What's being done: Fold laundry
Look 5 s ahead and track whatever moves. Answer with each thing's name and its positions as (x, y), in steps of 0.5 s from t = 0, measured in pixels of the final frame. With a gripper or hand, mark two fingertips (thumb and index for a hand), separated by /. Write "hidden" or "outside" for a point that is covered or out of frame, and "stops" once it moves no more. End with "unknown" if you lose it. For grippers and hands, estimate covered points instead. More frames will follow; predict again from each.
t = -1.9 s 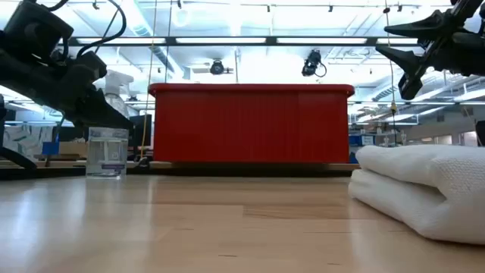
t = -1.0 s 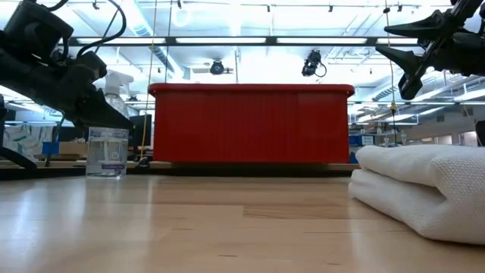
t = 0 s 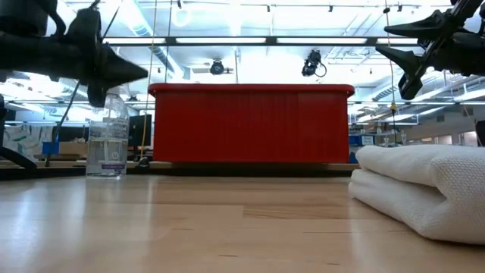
robot's left gripper: (148, 72)/(148, 72) (147, 43)/(147, 42) (142, 27)/(142, 26) outside outside (203, 31)/(203, 30) (207, 50)/(207, 50) stops
robot's right gripper: (380, 33)/(372, 50) (377, 29)/(371, 47) (385, 18)/(378, 35) outside (301, 11)/(306, 22) (276, 43)/(281, 52) (271, 80)/(281, 95) (265, 103)/(278, 123) (279, 109)/(295, 126) (272, 115)/(286, 134) (259, 102)/(270, 121)

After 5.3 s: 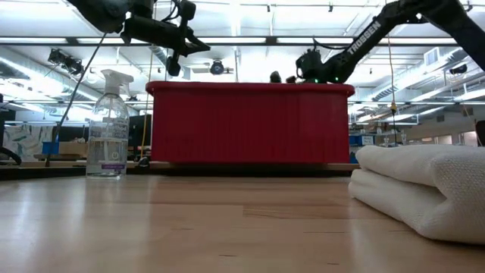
black folded garment: hidden hidden hidden hidden hidden hidden hidden (243, 60) (211, 31) (147, 32) (101, 85)
hand on the right: outside outside outside (430, 49)/(403, 61) (398, 57)/(373, 64) outside outside outside outside outside outside
robot's left gripper: (210, 48)/(210, 47) (210, 48)/(210, 47) (210, 48)/(210, 47) (210, 48)/(210, 48) (210, 48)/(210, 48) (207, 41)/(207, 40) (188, 25)/(188, 24) (179, 20)/(179, 20) (149, 38)/(149, 37) (122, 38)/(123, 37) (128, 26)/(128, 26)
robot's right gripper: (254, 93)/(263, 112) (250, 97)/(260, 116) (263, 113)/(276, 130) (252, 112)/(261, 130) (247, 117)/(255, 134) (249, 114)/(250, 118) (255, 77)/(256, 81) (260, 39)/(259, 44) outside/(228, 6) outside/(179, 2) (120, 64)/(121, 76)

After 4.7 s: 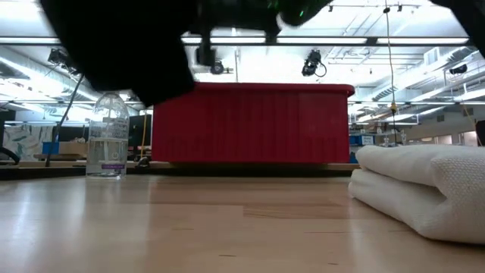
black folded garment: (117, 38) (90, 116) (75, 164) stops
robot's left gripper: (123, 29)/(124, 29) (130, 25)/(130, 24) (132, 24)/(132, 23) (133, 23)/(133, 23) outside (181, 26)/(181, 25) (229, 45)/(230, 45) (235, 99)/(239, 93) (214, 121)/(228, 110) (227, 128)/(239, 115) (240, 136)/(250, 125)
robot's right gripper: (149, 4)/(150, 16) (118, 120)/(122, 139) (125, 107)/(141, 151) (189, 102)/(215, 134) (218, 6)/(232, 34) (250, 26)/(262, 44) (270, 51)/(280, 65) (268, 56)/(277, 70) (261, 67)/(269, 81) stops

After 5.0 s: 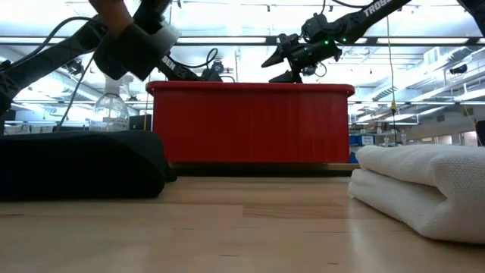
black folded garment: (77, 165) (77, 165) (77, 165) (77, 165) (77, 165) (81, 166) (85, 166) stops
blue plaid garment: hidden hidden (245, 86) (237, 51) (211, 27) (178, 60) (142, 106) (121, 133) stops
robot's left gripper: (240, 136)/(250, 125) (247, 113)/(248, 112) (244, 63)/(244, 61) (224, 29)/(224, 27) outside (121, 61)/(120, 56) (102, 145)/(110, 128) (131, 139)/(144, 117) (178, 69)/(186, 50) (224, 65)/(230, 51) (240, 99)/(245, 88)
robot's right gripper: (261, 65)/(268, 80) (265, 64)/(271, 80) (281, 46)/(287, 61) (299, 32)/(304, 47) (293, 22)/(297, 40) (278, 13)/(283, 32) (275, 11)/(280, 31) (275, 11)/(280, 31) (275, 11)/(280, 30) (276, 14)/(282, 32) (276, 15)/(282, 32)

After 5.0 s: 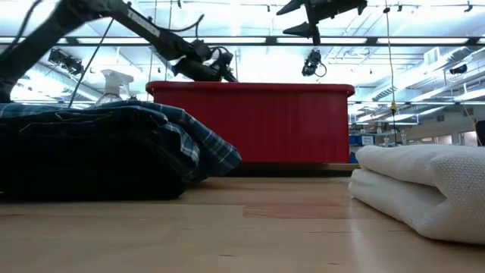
hand on the left: outside (61, 27)/(77, 42) (48, 58)/(67, 65) (53, 70)/(71, 83) outside outside (67, 52)/(92, 70) (117, 77)/(132, 93) outside outside outside
robot's left gripper: (240, 99)/(245, 88) (226, 132)/(234, 120) (216, 139)/(230, 126) (227, 149)/(240, 133) (249, 130)/(256, 111) (264, 123)/(270, 103) (234, 143)/(245, 125) (246, 146)/(258, 130) (273, 135)/(281, 115) (280, 131)/(281, 128) (260, 95)/(260, 93)
robot's right gripper: (276, 15)/(282, 32) (279, 18)/(285, 34) (279, 19)/(285, 36) (280, 19)/(286, 36) (280, 18)/(286, 35) (280, 18)/(286, 35) (280, 17)/(285, 35) (280, 18)/(285, 35) (280, 19)/(286, 36) (280, 19)/(286, 36) (286, 22)/(291, 39)

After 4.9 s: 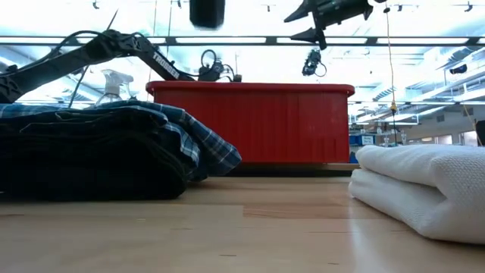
blue plaid garment: (121, 133) (121, 133) (121, 133) (121, 133) (121, 133) (124, 142) stops
gray Reebok garment: hidden (258, 45) (238, 34) (205, 22) (130, 32) (97, 82) (91, 96) stops
robot's left gripper: (262, 104)/(262, 102) (252, 59)/(252, 57) (230, 33)/(230, 30) (206, 0)/outside (145, 13)/(145, 8) (112, 64)/(111, 59) (93, 118)/(94, 94) (126, 84)/(126, 58) (190, 63)/(198, 46) (222, 62)/(228, 49) (211, 40)/(217, 29)
robot's right gripper: (284, 21)/(289, 38) (292, 23)/(297, 39) (292, 21)/(297, 38) (289, 18)/(293, 36) (285, 16)/(290, 34) (285, 17)/(290, 35) (284, 16)/(288, 34) (284, 16)/(288, 34) (284, 16)/(289, 34) (267, 46)/(273, 62) (275, 114)/(284, 119)

